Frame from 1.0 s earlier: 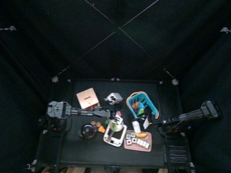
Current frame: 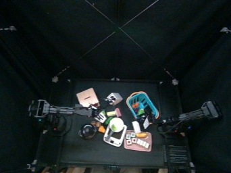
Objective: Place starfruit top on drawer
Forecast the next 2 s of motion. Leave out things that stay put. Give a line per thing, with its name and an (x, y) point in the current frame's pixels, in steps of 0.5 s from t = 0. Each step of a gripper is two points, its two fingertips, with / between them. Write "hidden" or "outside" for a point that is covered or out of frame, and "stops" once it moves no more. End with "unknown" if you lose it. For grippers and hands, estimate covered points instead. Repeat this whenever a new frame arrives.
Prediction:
green starfruit top: (104, 118) (97, 110) (90, 102) (88, 98) (88, 98)
left gripper: (105, 118)/(102, 122) (98, 110)/(96, 113) (91, 101)/(90, 105) (89, 97)/(87, 101) (89, 96)/(88, 101)

